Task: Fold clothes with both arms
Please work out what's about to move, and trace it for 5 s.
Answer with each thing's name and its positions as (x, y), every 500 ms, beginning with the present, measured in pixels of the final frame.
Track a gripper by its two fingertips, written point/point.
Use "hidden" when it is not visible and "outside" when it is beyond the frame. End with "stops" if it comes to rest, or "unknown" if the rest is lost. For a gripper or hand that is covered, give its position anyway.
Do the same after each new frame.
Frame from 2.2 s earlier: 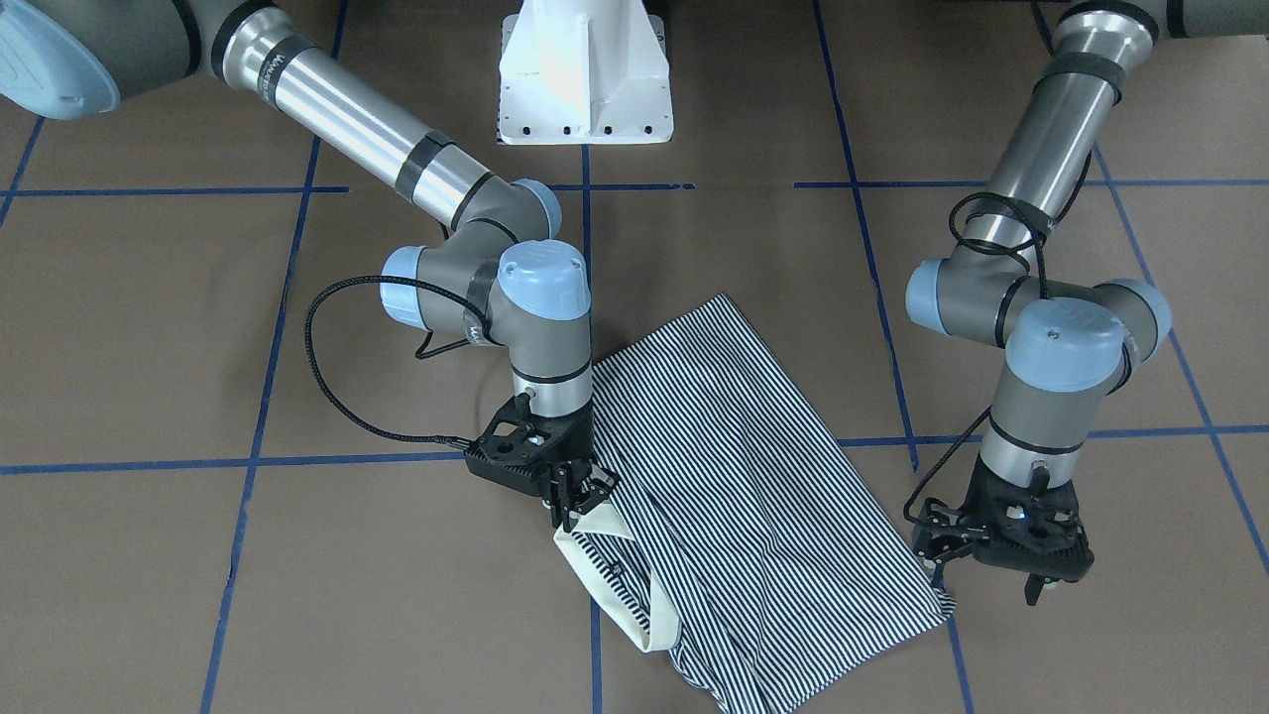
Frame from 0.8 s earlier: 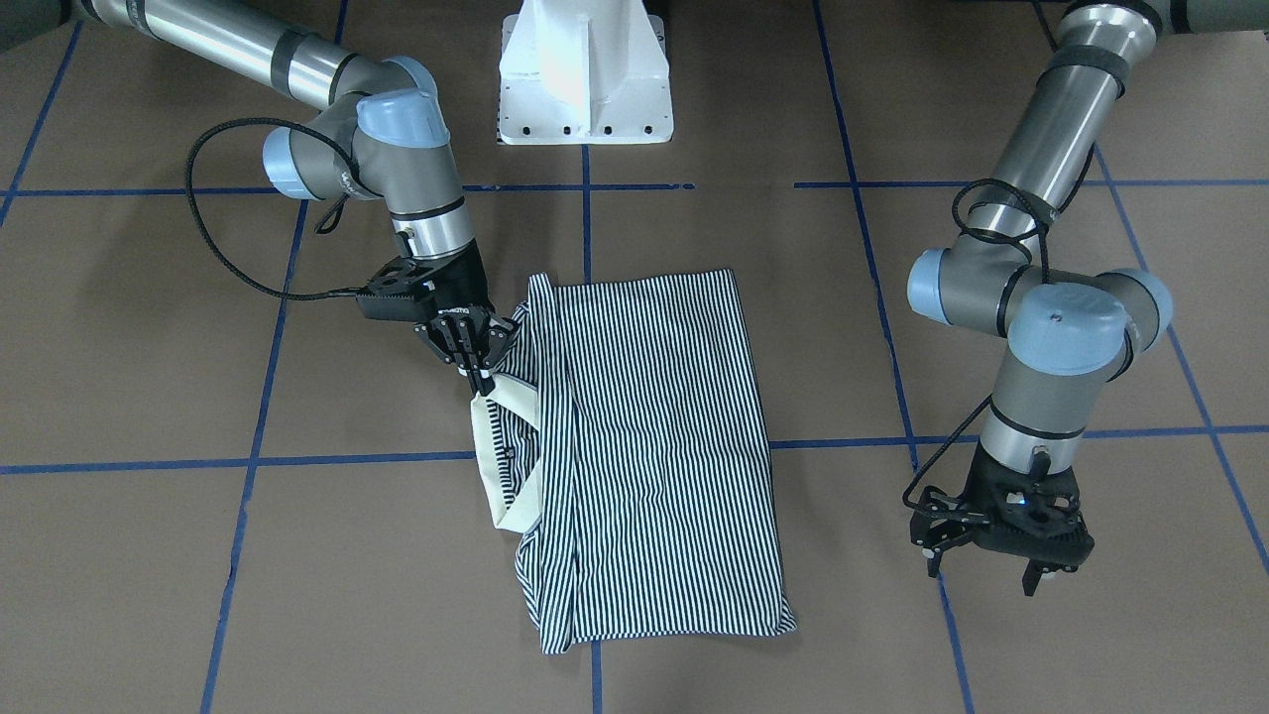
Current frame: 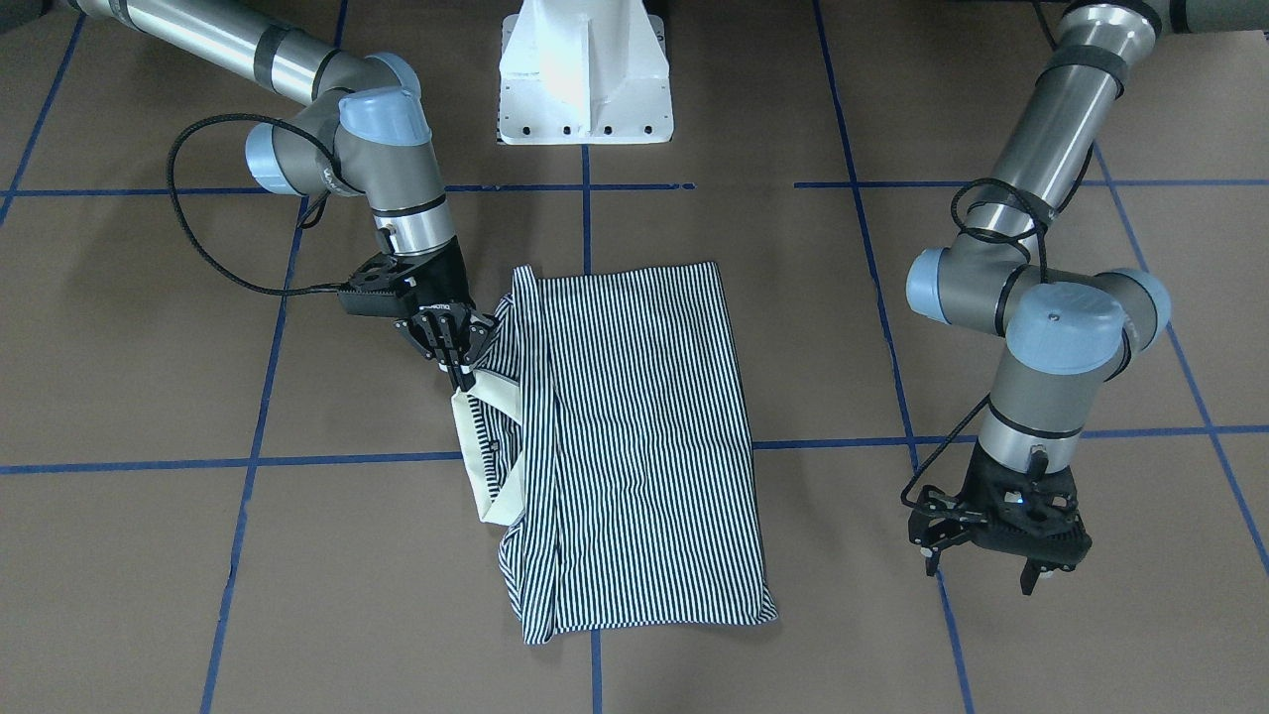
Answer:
robot's right gripper: (466, 389)/(462, 388) (484, 371)/(453, 371) (525, 316)/(455, 323) (544, 283)/(485, 293) (525, 285)/(506, 289) (537, 275)/(521, 280) (536, 274)/(521, 280) (525, 284)/(512, 289) (488, 293)/(488, 293) (457, 284)/(456, 284) (486, 281)/(426, 296)

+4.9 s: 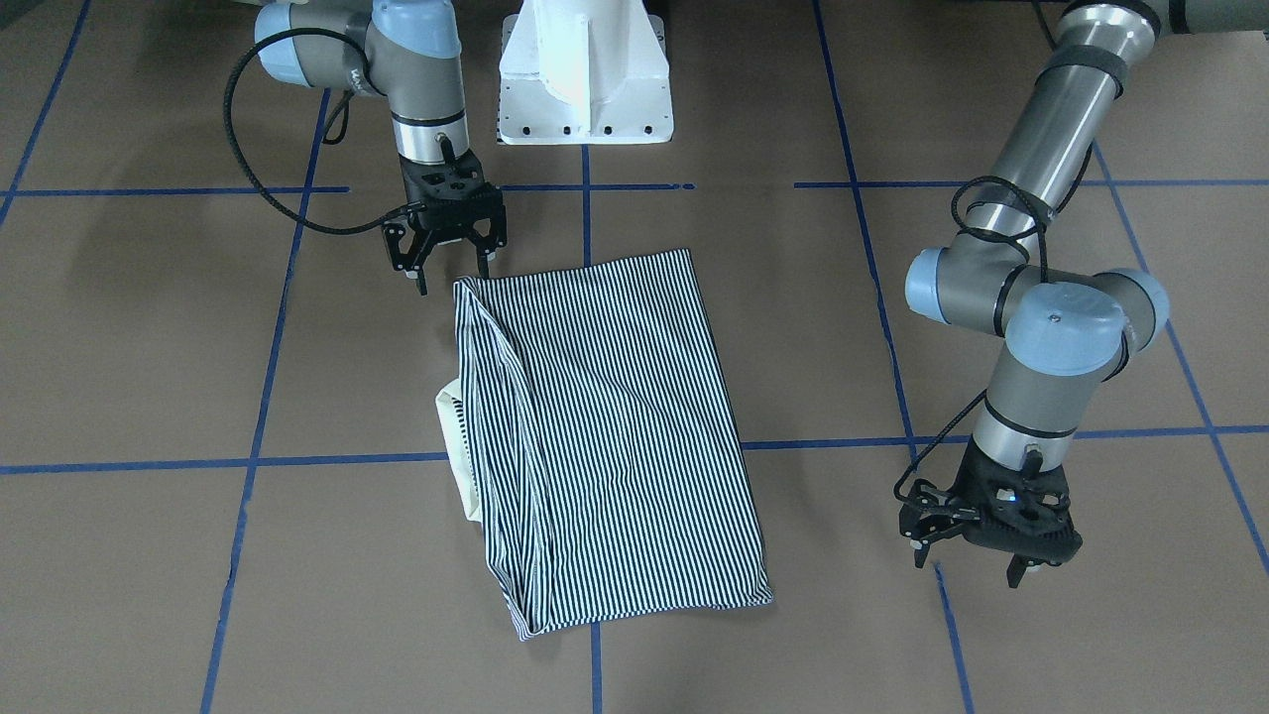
robot's left gripper: (1008, 583)/(922, 564) (1006, 583)/(920, 564) (1006, 582)/(920, 564) (1006, 582)/(920, 564) (1004, 581)/(918, 562) (1002, 581)/(917, 562) (983, 572)/(899, 550) (902, 484)/(827, 457) (796, 339)/(735, 318) (725, 297)/(688, 292) (708, 287)/(679, 285)
robot's right gripper: (483, 277)/(428, 291) (503, 314)/(453, 327) (495, 317)/(479, 322) (495, 315)/(483, 319) (473, 313)/(473, 313) (456, 304)/(455, 305) (471, 296)/(426, 310) (445, 287)/(372, 311) (402, 280)/(336, 302) stops

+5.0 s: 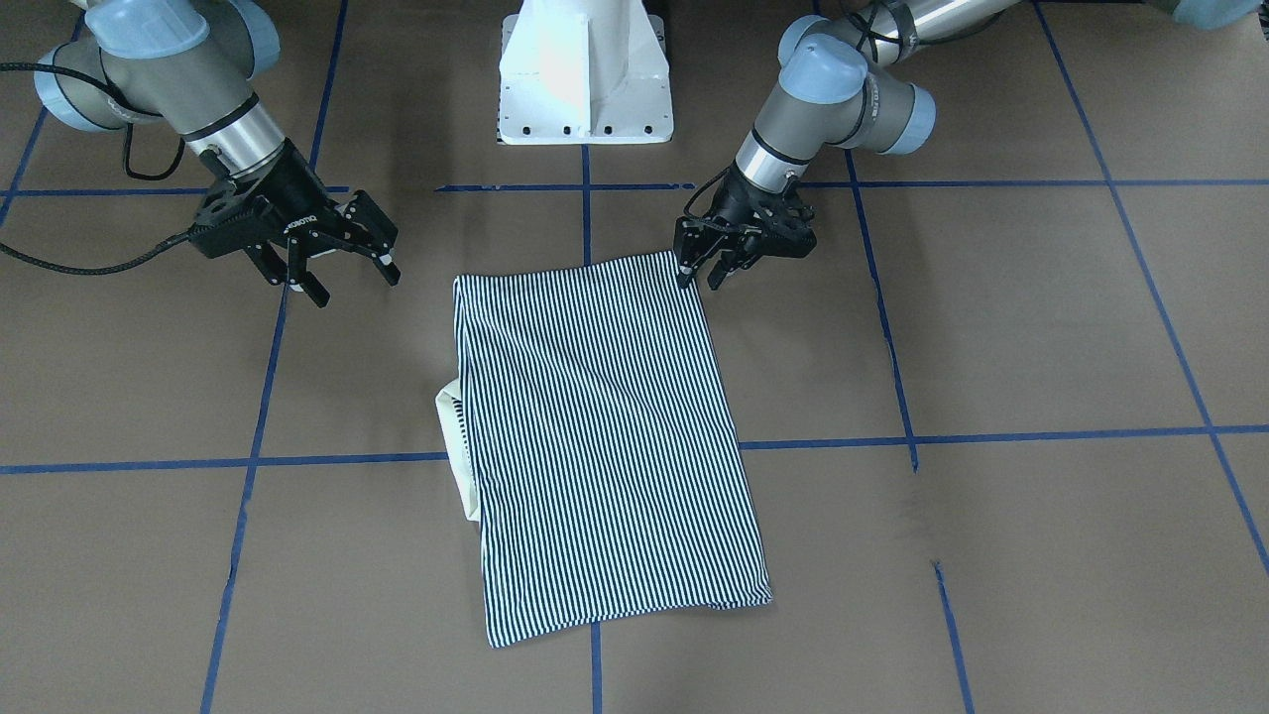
robot's left gripper: (709, 288)/(681, 286) (698, 276)/(670, 274) (690, 268)/(665, 266) (686, 265)/(664, 264) (672, 259)/(671, 259) stops
robot's right gripper: (395, 282)/(330, 303) (395, 283)/(330, 303) (395, 283)/(330, 303) (394, 284)/(330, 303) (396, 286)/(333, 301) (460, 285)/(409, 279) (501, 272)/(463, 254) (522, 289)/(487, 266) (523, 313)/(489, 289) (514, 318)/(480, 293) (511, 318)/(478, 294)

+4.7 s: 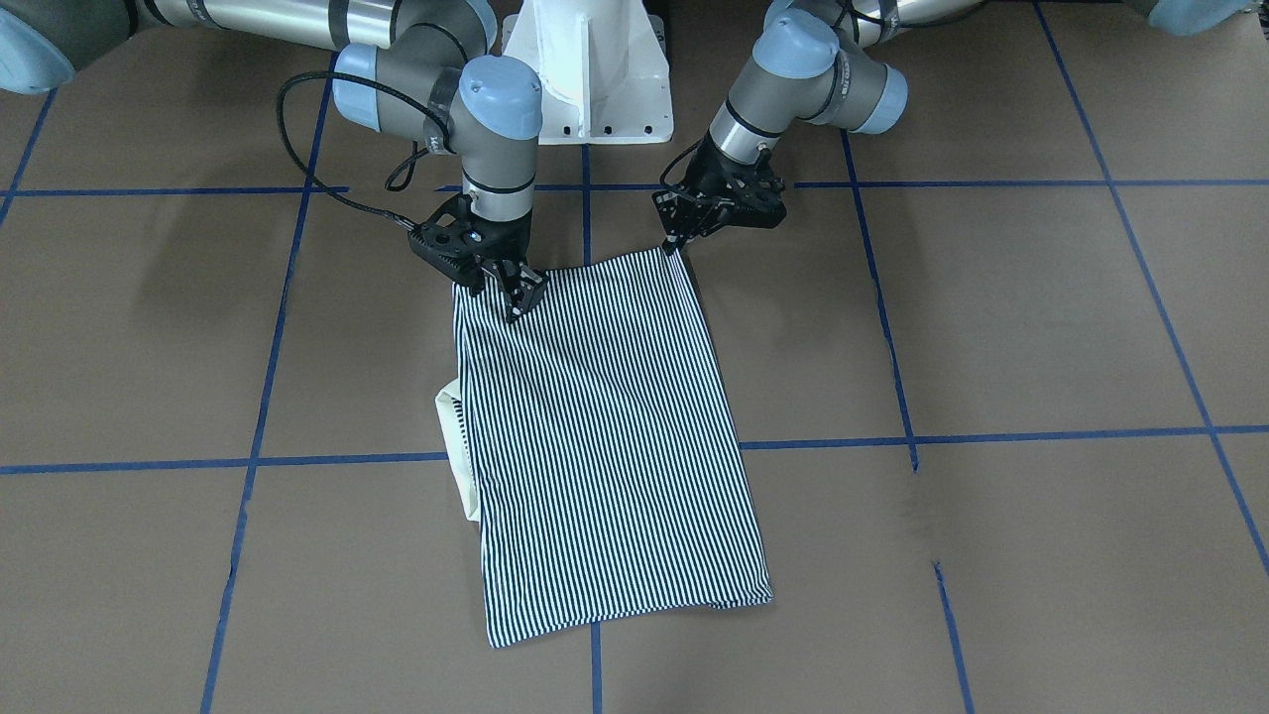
striped shirt with white collar: (599, 446) (599, 446) (599, 446) (597, 415) (593, 354) (590, 293) (591, 297) (594, 320) (598, 342) (600, 351) (601, 354)
robot's left gripper: (667, 254)/(667, 254) (668, 254)/(667, 254) (668, 254)/(667, 253) (667, 253)/(666, 253) (666, 226)/(665, 225) (676, 125)/(675, 125) (674, 112)/(673, 112) (688, 182)/(687, 182) (703, 276)/(702, 276) (713, 329)/(712, 329) (713, 349)/(712, 349)
robot's right gripper: (513, 318)/(478, 294) (510, 317)/(479, 294) (507, 314)/(483, 297) (498, 305)/(496, 304) (500, 283)/(498, 282) (489, 174)/(486, 172) (486, 158)/(484, 156) (501, 234)/(498, 233) (516, 293)/(514, 292) (514, 336)/(512, 335) (519, 377)/(517, 376)

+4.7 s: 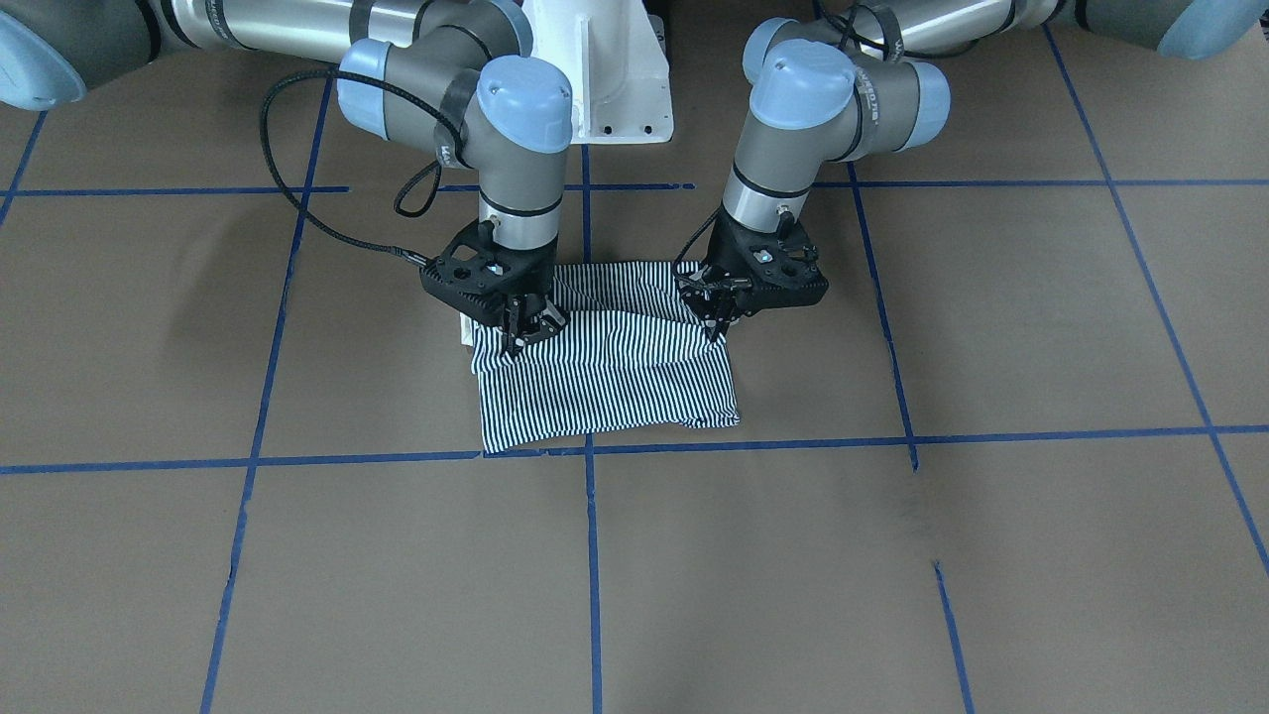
robot's left gripper: (714, 338)/(713, 339) (713, 351)/(712, 351) (748, 365)/(719, 363) (802, 378)/(728, 369) (803, 378)/(729, 369) (803, 377)/(728, 367) (803, 377)/(729, 367) (784, 370)/(713, 364) (725, 339)/(659, 335) (729, 371)/(663, 373) (813, 475)/(740, 479)
robot's right gripper: (514, 352)/(512, 351) (519, 384)/(515, 382) (537, 392)/(504, 378) (591, 336)/(522, 325) (585, 333)/(518, 329) (562, 382)/(493, 375) (519, 498)/(443, 490) (477, 542)/(390, 538) (462, 529)/(374, 527) stops

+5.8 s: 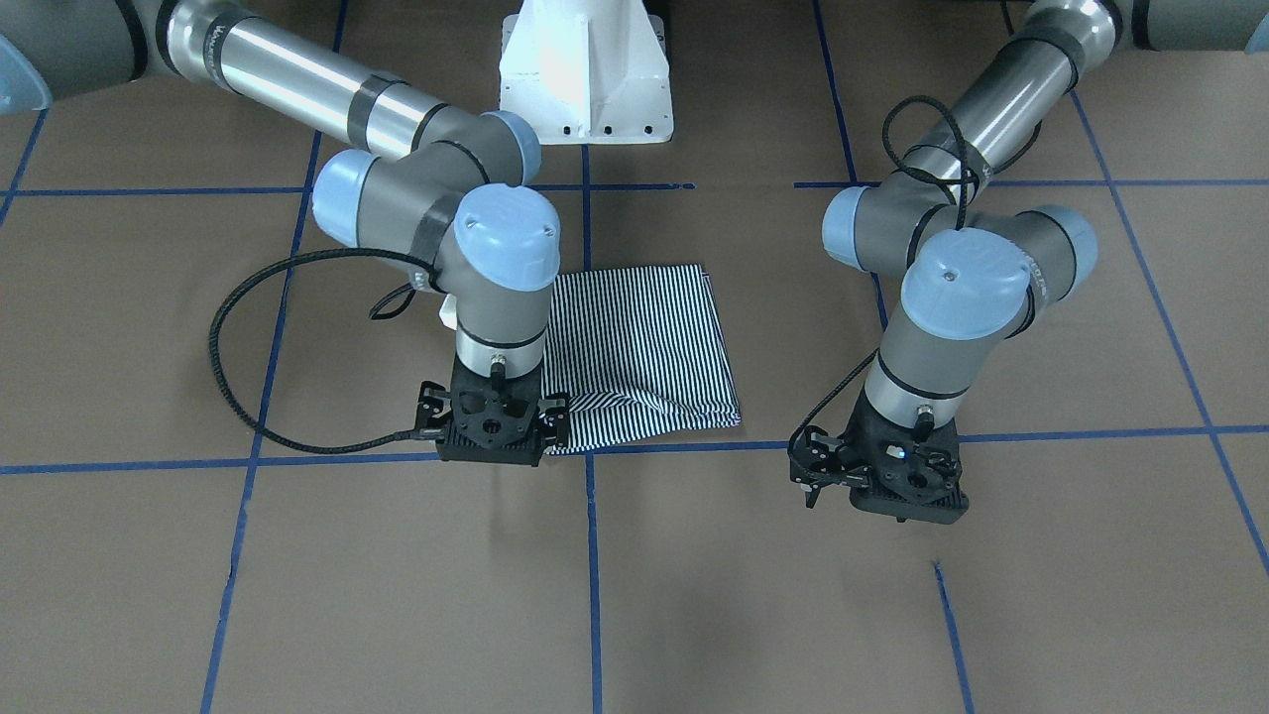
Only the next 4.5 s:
robot's left gripper: (895, 516)/(812, 502) (893, 515)/(810, 501) (890, 514)/(806, 500) (888, 512)/(804, 497) (904, 475)/(820, 456) (1149, 433)/(1045, 403) outside outside outside outside
robot's right gripper: (529, 464)/(448, 459) (544, 401)/(469, 396) (508, 414)/(435, 410) (434, 505)/(353, 502) (331, 545)/(234, 553) outside outside outside outside outside

